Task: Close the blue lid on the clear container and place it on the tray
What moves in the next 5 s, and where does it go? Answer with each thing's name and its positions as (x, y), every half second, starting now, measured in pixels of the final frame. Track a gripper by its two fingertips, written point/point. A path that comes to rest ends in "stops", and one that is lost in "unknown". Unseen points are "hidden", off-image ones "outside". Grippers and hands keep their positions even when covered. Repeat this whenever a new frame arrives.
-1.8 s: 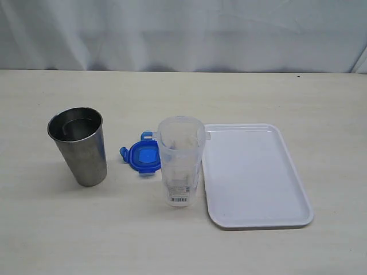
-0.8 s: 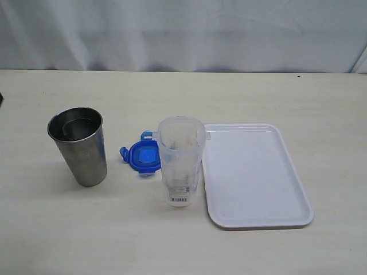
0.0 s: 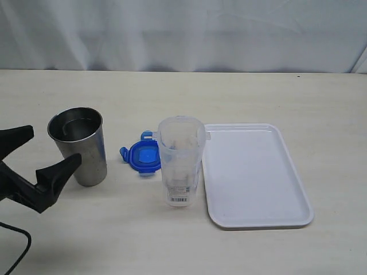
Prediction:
stainless steel cup: (80, 146) (80, 146) (80, 146) (80, 146) (80, 145) (79, 142) (79, 138) (79, 118) (99, 86) (137, 78) (154, 84)
robot's left gripper: (32, 130)/(78, 158) (53, 139)/(91, 163) (67, 130)/(101, 154) (74, 126)/(106, 150) (76, 127)/(106, 150) (86, 134)/(108, 155) (85, 132)/(107, 154) (82, 105)/(105, 127) (100, 67)/(123, 88) (143, 63)/(165, 88) (156, 68)/(177, 95)

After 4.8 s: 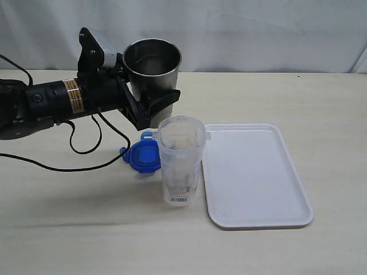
stainless steel cup: (153, 82) (155, 87) stops
robot's left gripper: (156, 67)/(177, 94) (159, 72)/(178, 101) (162, 73)/(178, 109) (163, 71)/(176, 110) (164, 70)/(175, 111) (162, 70)/(172, 111) (162, 68)/(170, 110) stops

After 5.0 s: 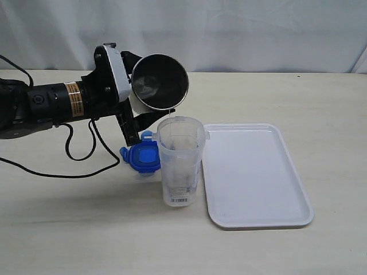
stainless steel cup: (157, 85) (133, 64) (100, 57) (117, 65) (119, 74) stops
robot's left gripper: (160, 67)/(171, 108) (128, 50)/(155, 75) (94, 46)/(123, 54) (111, 54)/(136, 62) (113, 64)/(137, 72) (109, 65)/(141, 76) (104, 74)/(136, 85) (95, 82)/(129, 91) (81, 88)/(83, 88) (50, 123)/(54, 123) (105, 149)/(119, 148)

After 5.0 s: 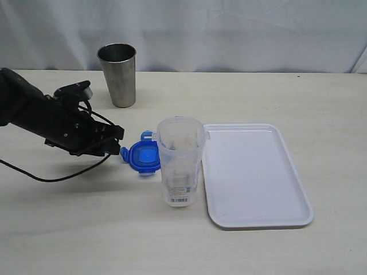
blue lid: (144, 156) (144, 156) (142, 154) (136, 145) (142, 105) (150, 59) (165, 56) (179, 54) (175, 80) (177, 89) (179, 92)
robot's left gripper: (105, 149)/(119, 148) (115, 150)/(130, 150) (121, 151)/(124, 151) (121, 132)/(123, 133) (110, 86)/(112, 87) (135, 41)/(137, 43) (165, 48)/(166, 50) (168, 37)/(169, 39) (165, 61)/(165, 63) (167, 71)/(167, 73) (168, 73)/(168, 75)

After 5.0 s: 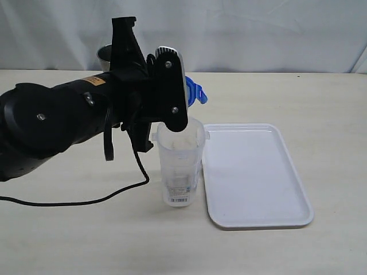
blue lid: (179, 92) (187, 89) (180, 89) (185, 90) (184, 92) (184, 95) (187, 97) (188, 96) (192, 99) (195, 101) (198, 105)
robot's left gripper: (168, 73)/(168, 75) (176, 70)/(176, 72) (171, 70)/(171, 72) (180, 73)/(180, 76) (177, 75)/(177, 77) (171, 78)/(171, 81) (177, 81)/(177, 84) (178, 81)/(178, 83) (185, 84)/(186, 86) (185, 88)/(185, 90) (187, 95)/(187, 98)

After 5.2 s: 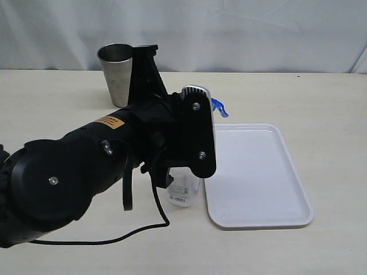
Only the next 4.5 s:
blue lid: (199, 107) (190, 122) (191, 122) (192, 122) (192, 123) (191, 123) (187, 123) (183, 125) stops
robot's left gripper: (189, 98)/(190, 100) (182, 118)/(183, 121) (188, 128)/(188, 130) (190, 136)/(190, 138) (190, 141)/(190, 143) (190, 142)/(190, 144) (187, 137)/(187, 139) (181, 144)/(181, 146) (189, 146)/(189, 148) (183, 142)/(183, 144)

